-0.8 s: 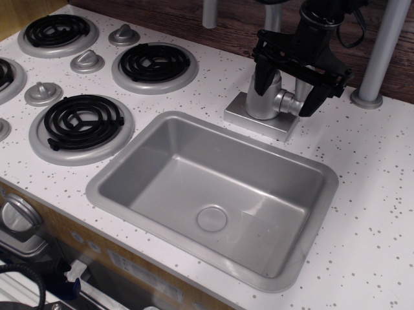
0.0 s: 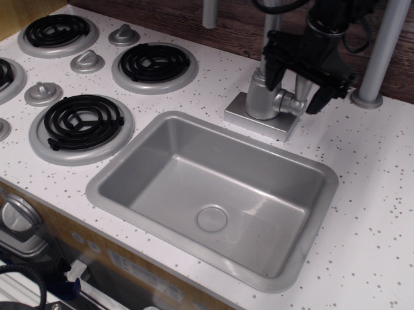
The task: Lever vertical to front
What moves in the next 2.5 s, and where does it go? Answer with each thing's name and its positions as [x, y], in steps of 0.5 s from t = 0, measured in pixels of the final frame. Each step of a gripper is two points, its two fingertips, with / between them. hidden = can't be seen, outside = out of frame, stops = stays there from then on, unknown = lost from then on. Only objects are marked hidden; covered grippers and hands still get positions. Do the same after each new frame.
silver faucet lever: [301, 91] [301, 91] [301, 91] [298, 99] [293, 111] [289, 121]
black robot gripper: [270, 89]/[310, 113] [281, 81]/[311, 100] [292, 74]/[313, 86] [292, 85]/[307, 93] [285, 108]/[298, 114] [279, 127]/[290, 130]

